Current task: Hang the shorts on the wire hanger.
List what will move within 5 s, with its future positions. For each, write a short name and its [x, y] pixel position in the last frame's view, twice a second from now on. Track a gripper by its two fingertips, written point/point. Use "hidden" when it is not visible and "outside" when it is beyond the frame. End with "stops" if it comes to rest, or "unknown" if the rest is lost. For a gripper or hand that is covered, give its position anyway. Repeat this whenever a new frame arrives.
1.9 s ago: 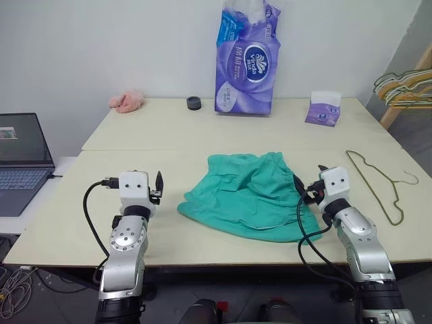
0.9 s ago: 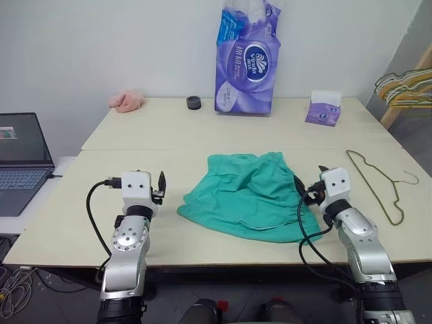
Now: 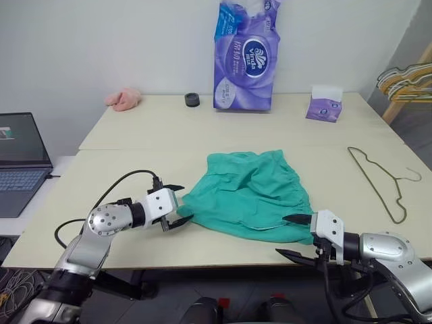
green shorts: [250, 198] [250, 196] [247, 197] [243, 198] [234, 163] [224, 78] [226, 159] [226, 188] [233, 202] [234, 204] [236, 206]
olive green wire hanger: [383, 182] [379, 179] [374, 176] [370, 174] [366, 170] [356, 166] [335, 159] [354, 171] [355, 171] stops
left gripper: [185, 188]/[194, 215] [200, 194]/[202, 215] [203, 207]/[203, 216] [196, 222]/[197, 228] [183, 166]/[184, 171] [163, 63]/[162, 68] [169, 201]/[169, 205] [171, 249]/[173, 254] [175, 267]/[178, 273] [195, 228]/[203, 241] [215, 188]/[228, 210]
right gripper: [275, 249]/[282, 218] [280, 245]/[289, 215] [288, 238]/[296, 214] [295, 229]/[297, 220] [285, 153]/[285, 149] [289, 49]/[289, 44] [271, 184]/[271, 181] [283, 205]/[281, 200] [296, 231]/[295, 227] [305, 212]/[315, 204] [314, 193]/[334, 181]

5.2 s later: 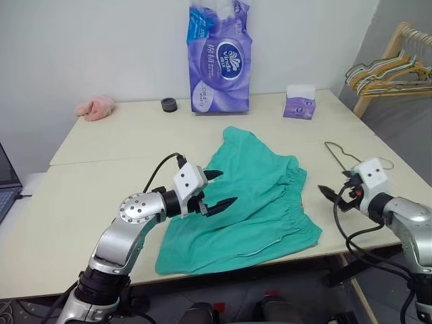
olive green wire hanger: [358, 172] [351, 171] [348, 170] [340, 170] [292, 140] [241, 163] [225, 170] [223, 172] [228, 177] [236, 181] [244, 185]
left gripper: [223, 173]/[238, 198] [228, 170]/[241, 196] [231, 172]/[243, 199] [232, 171]/[244, 197] [186, 121]/[208, 140] [189, 157]/[200, 178] [194, 190]/[200, 209] [196, 198]/[199, 206] [198, 200]/[201, 204] [203, 200]/[206, 204] [209, 199]/[211, 204]
right gripper: [318, 186]/[342, 172] [353, 183]/[373, 174] [359, 191]/[373, 185] [359, 195]/[362, 192] [327, 160]/[327, 156] [286, 165]/[285, 162] [272, 164]/[272, 160] [270, 166]/[271, 161] [273, 183]/[276, 169] [275, 197]/[278, 175] [276, 211]/[279, 181]

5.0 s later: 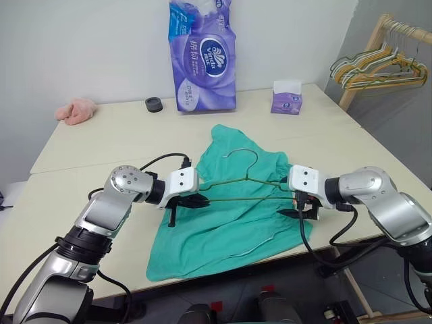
green shorts: [229, 209] [229, 209] [229, 209] [229, 208] [229, 208] [228, 208] [228, 208] [227, 208] [227, 208] [229, 203] [232, 192]
olive green wire hanger: [244, 185] [244, 189] [248, 188] [310, 190] [333, 195] [318, 196] [330, 197] [330, 198] [318, 192] [316, 179] [303, 161]
left gripper: [209, 199]/[211, 204] [209, 201]/[210, 206] [219, 179]/[223, 198] [206, 170]/[213, 185] [209, 176]/[215, 191] [211, 176]/[217, 192] [212, 176]/[218, 192] [212, 177]/[218, 193] [212, 175]/[217, 191] [209, 169]/[216, 185] [204, 159]/[213, 173]
right gripper: [276, 211]/[279, 181] [276, 208]/[277, 199] [278, 211]/[279, 208] [329, 231]/[330, 227] [346, 242]/[348, 238] [334, 243]/[335, 240] [345, 244]/[346, 240] [345, 244]/[347, 241] [336, 238]/[337, 235] [331, 222]/[332, 219] [311, 199]/[313, 196]

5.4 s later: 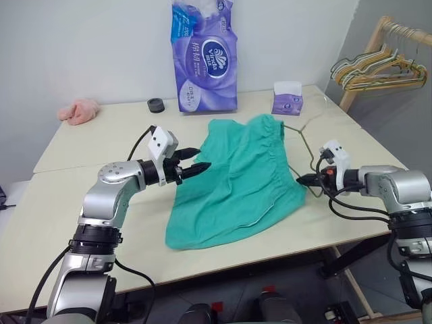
green shorts: [235, 184] [227, 186] [220, 193] [218, 195] [217, 196] [218, 196] [217, 196] [217, 196] [216, 195] [217, 194] [216, 191]
olive green wire hanger: [294, 147] [268, 150] [244, 167] [237, 171] [233, 173] [238, 175] [233, 169] [231, 168] [218, 180] [215, 183] [221, 175]
left gripper: [200, 151]/[211, 163] [201, 144]/[209, 165] [204, 142]/[208, 173] [209, 160]/[212, 185] [207, 176]/[209, 180] [209, 179]/[211, 183] [204, 175]/[206, 179] [203, 173]/[205, 177] [192, 184]/[195, 187] [188, 184]/[190, 188] [190, 175]/[191, 179]
right gripper: [296, 181]/[297, 178] [282, 181]/[283, 178] [272, 190]/[273, 186] [269, 186]/[271, 183] [266, 184]/[267, 180] [309, 192]/[316, 163] [273, 203]/[289, 185] [275, 194]/[285, 188] [281, 194]/[286, 190] [286, 190]/[290, 186] [256, 192]/[258, 188]

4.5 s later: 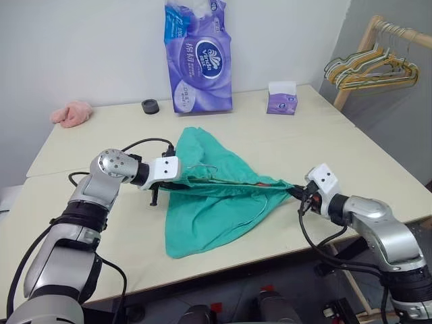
green shorts: [217, 194] [216, 191] [222, 191] [225, 191] [223, 191] [220, 193] [224, 197] [232, 200] [236, 202] [240, 204] [242, 205]
olive green wire hanger: [215, 183] [221, 175] [227, 179] [230, 181] [231, 183] [231, 183] [238, 176] [244, 179] [251, 181] [257, 183] [261, 180]
left gripper: [188, 184]/[190, 188] [190, 175]/[191, 179] [195, 179]/[197, 183] [200, 181]/[201, 184] [201, 182]/[203, 186] [202, 185]/[204, 189] [207, 154]/[210, 173] [201, 166]/[208, 183] [199, 165]/[203, 177] [198, 164]/[198, 172] [193, 159]/[194, 167]
right gripper: [286, 190]/[290, 186] [256, 192]/[258, 188] [264, 190]/[271, 171] [279, 204]/[291, 183] [262, 204]/[271, 185] [263, 194]/[265, 189] [275, 196]/[276, 192] [283, 202]/[284, 198] [287, 206]/[289, 202] [291, 210]/[294, 207] [292, 211]/[295, 208]

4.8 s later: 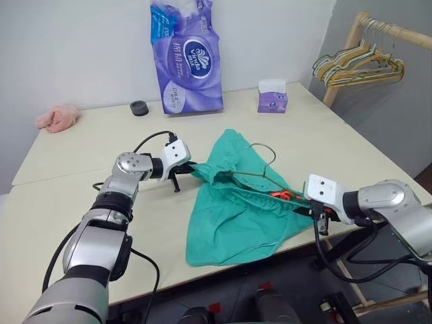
green shorts: [242, 205] [242, 204] [254, 200] [310, 190] [364, 179] [408, 172] [414, 196] [416, 217] [421, 221] [419, 207] [424, 230]
olive green wire hanger: [259, 182] [263, 177] [280, 168] [350, 152] [391, 142] hidden hidden hidden hidden hidden hidden
left gripper: [197, 163]/[196, 169] [188, 152]/[192, 162] [196, 146]/[204, 159] [257, 146]/[265, 162] [324, 139]/[332, 160] [387, 124]/[397, 152] [401, 129]/[408, 157] [406, 134]/[412, 163] [408, 136]/[414, 165] [397, 131]/[401, 158] [223, 140]/[240, 150]
right gripper: [293, 211]/[296, 208] [291, 211]/[294, 208] [301, 208]/[303, 205] [356, 196]/[358, 193] [389, 188]/[391, 185] outside outside outside outside outside [285, 153]/[312, 138]

